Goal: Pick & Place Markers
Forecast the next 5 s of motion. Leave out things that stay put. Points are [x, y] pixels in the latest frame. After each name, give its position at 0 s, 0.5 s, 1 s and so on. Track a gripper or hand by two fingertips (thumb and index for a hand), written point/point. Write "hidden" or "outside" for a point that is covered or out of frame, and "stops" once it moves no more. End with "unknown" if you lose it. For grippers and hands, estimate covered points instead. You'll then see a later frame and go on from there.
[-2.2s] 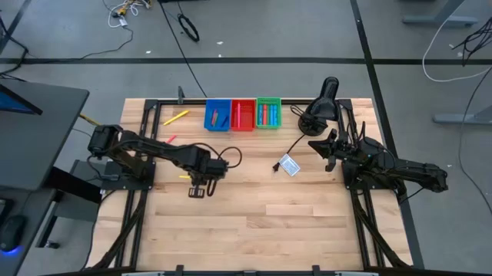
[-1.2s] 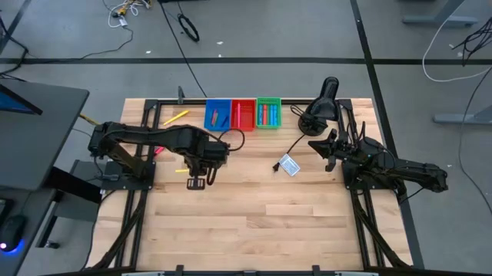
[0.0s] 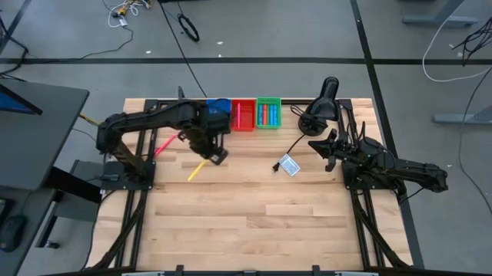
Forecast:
yellow marker: [200, 166] [218, 146] [231, 128] [235, 114] [239, 109] [241, 113] stops
human hand: outside outside outside [223, 274]/[194, 274] [229, 274]/[200, 272] [238, 274]/[210, 270] [242, 274]/[214, 271] [242, 274]/[214, 271] outside outside outside
robot's left gripper: [206, 157]/[208, 158] [225, 138]/[227, 138] [231, 117]/[233, 117] [235, 103]/[237, 103] [237, 98]/[239, 98] [243, 106]/[245, 105] [242, 108]/[245, 108] [239, 108]/[248, 107] [239, 105]/[250, 107] [231, 111]/[241, 115] [216, 122]/[223, 131]

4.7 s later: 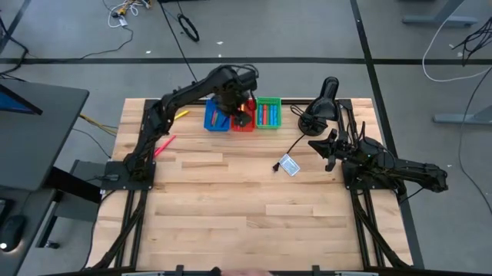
human hand: outside outside outside outside outside outside [158, 274]/[114, 274] [154, 269]/[111, 270] [161, 260]/[125, 256] [170, 252]/[138, 245] [173, 247]/[141, 238]
robot's left gripper: [228, 118]/[237, 125] [212, 123]/[218, 132] [194, 137]/[199, 146] [185, 142]/[190, 151] [182, 127]/[187, 136] [180, 115]/[187, 122] [179, 107]/[188, 112] [169, 103]/[178, 108] [172, 110]/[181, 115] [178, 116]/[186, 120] [174, 115]/[182, 120]

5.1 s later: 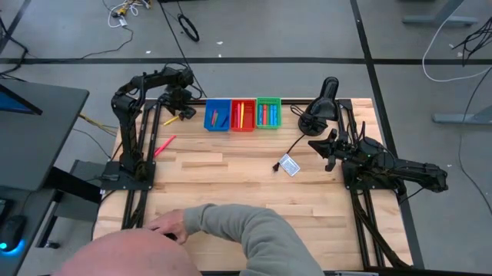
yellow marker: [176, 117] [177, 117] [179, 117] [179, 121] [178, 125] [173, 140] [181, 143] [189, 146] [216, 121] [237, 107] [244, 110]
human hand: [174, 246]/[141, 237] [171, 251]/[139, 242] [167, 255]/[136, 247] outside outside outside outside outside outside [221, 274]/[191, 274] [234, 274]/[198, 271]
robot's left gripper: [175, 116]/[183, 121] [177, 118]/[182, 121] [179, 118]/[181, 119] [184, 116]/[185, 117] [181, 123]/[182, 124] [175, 140]/[176, 140] [171, 161]/[172, 162] [189, 147]/[190, 147] [215, 122]/[217, 122] [237, 105]/[238, 105] [244, 108]/[246, 107]

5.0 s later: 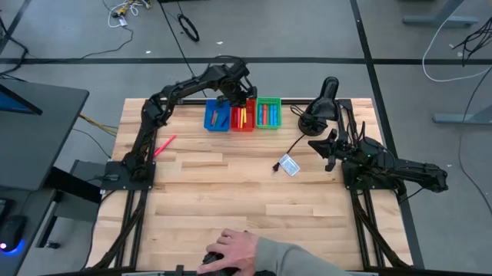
human hand: [234, 274]/[198, 271] [237, 274]/[204, 268] [236, 274]/[203, 270] [228, 274]/[196, 274] [218, 274]/[191, 274] outside outside outside outside outside outside
robot's left gripper: [244, 108]/[246, 107] [244, 113]/[246, 113] [245, 114]/[250, 113] [242, 106]/[254, 107] [227, 107]/[236, 114] [210, 109]/[216, 120] [195, 120]/[203, 129] [175, 128]/[185, 136] [161, 138]/[172, 144] [160, 141]/[171, 146] [162, 142]/[174, 147]

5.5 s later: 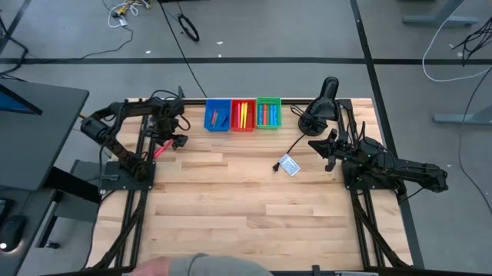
pink marker: [165, 147] [169, 149] [174, 151] [179, 154] [184, 158] [189, 162] [190, 164] [190, 166] [201, 160] [196, 163] [193, 166]
robot's left gripper: [163, 147]/[175, 150] [168, 148]/[179, 151] [173, 150]/[178, 152] [186, 159]/[190, 161] [189, 162]/[192, 164] [180, 158]/[184, 160] [170, 168]/[174, 171] [176, 173]/[180, 175] [191, 170]/[195, 171] [197, 175]/[201, 176] [194, 158]/[200, 164]

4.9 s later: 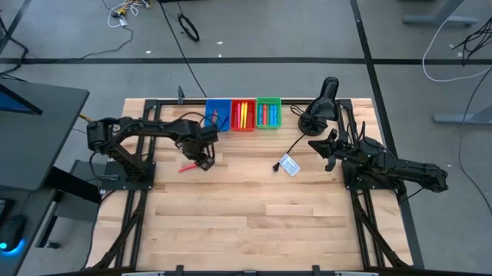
pink marker: [193, 166] [193, 166] [193, 166] [193, 166] [194, 166] [195, 161] [191, 156] [194, 143] [201, 138] [224, 116] [236, 107]
robot's left gripper: [196, 160]/[202, 165] [192, 159]/[198, 167] [192, 162]/[197, 170] [195, 167]/[196, 169] [195, 167]/[196, 168] [197, 162]/[198, 163] [193, 155]/[194, 155] [195, 142]/[197, 142] [200, 138]/[202, 138] [227, 112]/[229, 112] [242, 101]/[243, 101]

